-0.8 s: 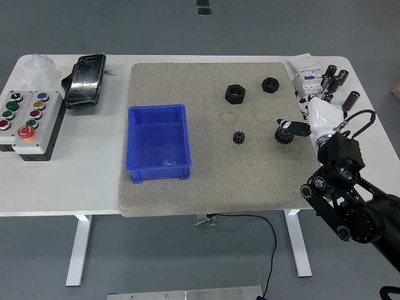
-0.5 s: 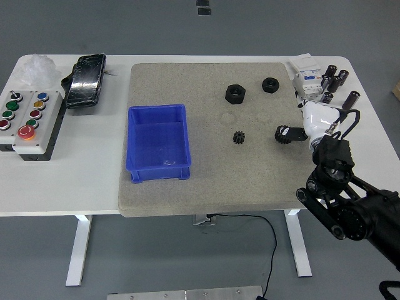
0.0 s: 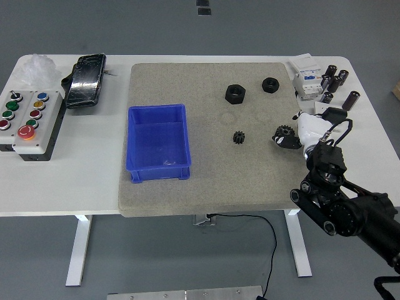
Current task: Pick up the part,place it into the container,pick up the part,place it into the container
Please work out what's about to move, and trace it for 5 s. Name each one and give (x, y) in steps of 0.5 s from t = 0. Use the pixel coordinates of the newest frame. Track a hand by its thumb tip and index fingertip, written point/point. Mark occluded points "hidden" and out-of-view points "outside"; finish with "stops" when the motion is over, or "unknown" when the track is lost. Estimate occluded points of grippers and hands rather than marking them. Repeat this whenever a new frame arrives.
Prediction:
large black gear: (284, 134) (284, 134) (283, 133) (231, 121) (161, 143) (163, 149) (167, 149) (165, 151) (159, 156) (163, 154) (166, 151)
small black gear: (239, 137) (239, 137) (239, 137) hidden (239, 137) (239, 137) (239, 137) (239, 137) (239, 137) (238, 135) (221, 127)
white and black robot hand: (273, 137)/(293, 118) (270, 141)/(288, 123) (271, 139)/(284, 125) (223, 130)/(231, 111) (156, 155)/(159, 130) (152, 159)/(152, 137) (193, 145)/(196, 127) (232, 134)/(237, 120) (231, 140)/(237, 127) (233, 141)/(237, 128) (217, 133)/(220, 120)

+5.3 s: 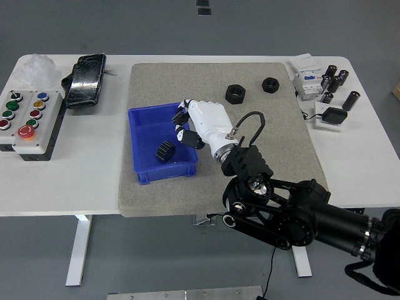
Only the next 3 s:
small black gear: (180, 119) (167, 145) (182, 151) stops
white and black robot hand: (177, 126)/(179, 111) (165, 154)/(164, 137) (156, 126)/(175, 93) (230, 90)/(239, 60) (312, 86)/(299, 54) (331, 116)/(327, 81) (311, 127)/(304, 101)

